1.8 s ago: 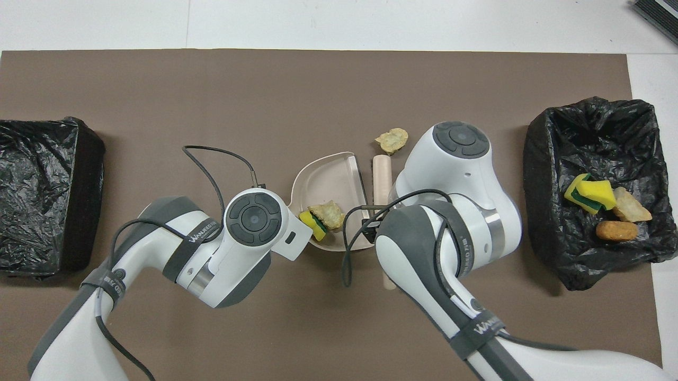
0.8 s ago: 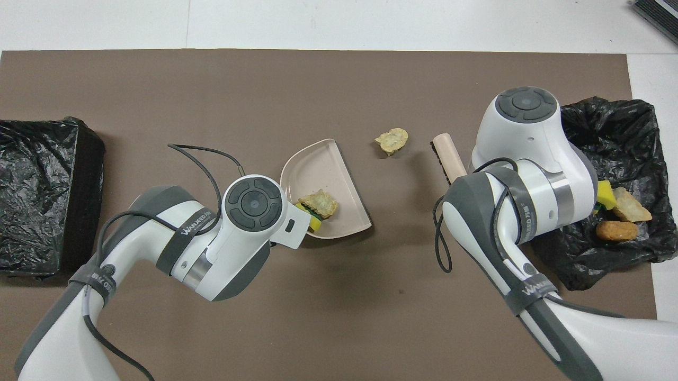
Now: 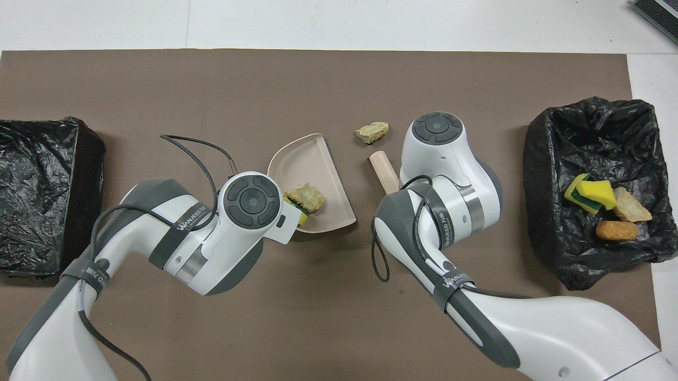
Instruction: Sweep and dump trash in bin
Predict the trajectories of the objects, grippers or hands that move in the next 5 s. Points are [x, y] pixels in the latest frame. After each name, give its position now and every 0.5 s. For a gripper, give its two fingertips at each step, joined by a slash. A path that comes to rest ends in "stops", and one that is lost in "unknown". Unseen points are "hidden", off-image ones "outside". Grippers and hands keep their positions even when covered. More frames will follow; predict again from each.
beige dustpan: [300, 188] [297, 186] [296, 185] [294, 184] [289, 182] [286, 180] [266, 176] [210, 165] [106, 148] [9, 151] [0, 178]
beige hand brush: [406, 210] [375, 233] [403, 212] [429, 182] [380, 199] [357, 210] [358, 243] [344, 305] [348, 315] stops
yellow-green sponge: [293, 210] [291, 207] [290, 206] [288, 206] [283, 203] [281, 202] [258, 197] [198, 186] [95, 178] [0, 187] hidden
small bread piece: [306, 198] [303, 196] [302, 195] [299, 194] [294, 193] [292, 191] [271, 186] [215, 176] [111, 165] [6, 170] hidden
small bread piece: [372, 132] [375, 135] [375, 135] [365, 142] [331, 164] [313, 178] [296, 176] [243, 168] [139, 153] [24, 156] [9, 179]
robot's left gripper: [247, 214]/[242, 202] [244, 213]/[239, 200] [243, 212]/[238, 200] [242, 211]/[238, 199] [237, 208]/[232, 196] [238, 207]/[233, 195] [224, 199]/[222, 186] [152, 176]/[150, 162] [34, 178]/[28, 164] outside outside
robot's right gripper: [420, 224]/[410, 228] [386, 253]/[377, 257] [423, 231]/[413, 235] [457, 183]/[447, 189] [388, 211]/[379, 216] [358, 232]/[348, 234] [375, 263]/[362, 263] [355, 337]/[343, 338] [357, 337]/[346, 338] [355, 332]/[343, 333] [360, 322]/[322, 325]

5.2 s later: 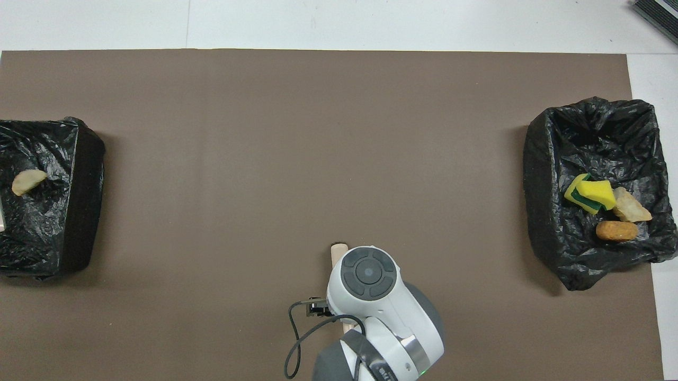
beige dustpan: [0, 185] hidden hidden hidden [16, 154] [101, 139] [191, 124] [281, 113] [321, 122] [331, 130] [332, 133]
yellow-green sponge: hidden [2, 223] [1, 214] [0, 207] [0, 210] [0, 210] hidden [0, 207] stops
small bread piece: [29, 181] [47, 185] [55, 186] [55, 186] [55, 186] [55, 186] hidden hidden [55, 186] stops
robot's left gripper: outside outside outside outside outside [30, 184]/[19, 170] [148, 186]/[134, 177] [271, 167]/[257, 163] [324, 172]/[310, 170] [333, 178]/[320, 177] [341, 175]/[309, 173]
robot's right gripper: [363, 311]/[322, 313] [404, 242]/[361, 240] [469, 186]/[423, 176] [522, 182]/[471, 169] [602, 209]/[545, 195] [651, 204]/[592, 197] [656, 206]/[597, 197] [656, 206]/[597, 197] [650, 205]/[591, 197] stops

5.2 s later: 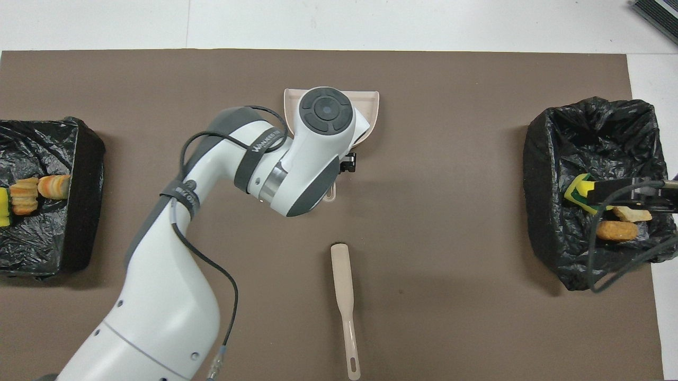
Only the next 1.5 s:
robot's left gripper: [334, 167]/[295, 164] [248, 153]/[199, 145] [142, 165]/[84, 153] [74, 170]/[10, 159]

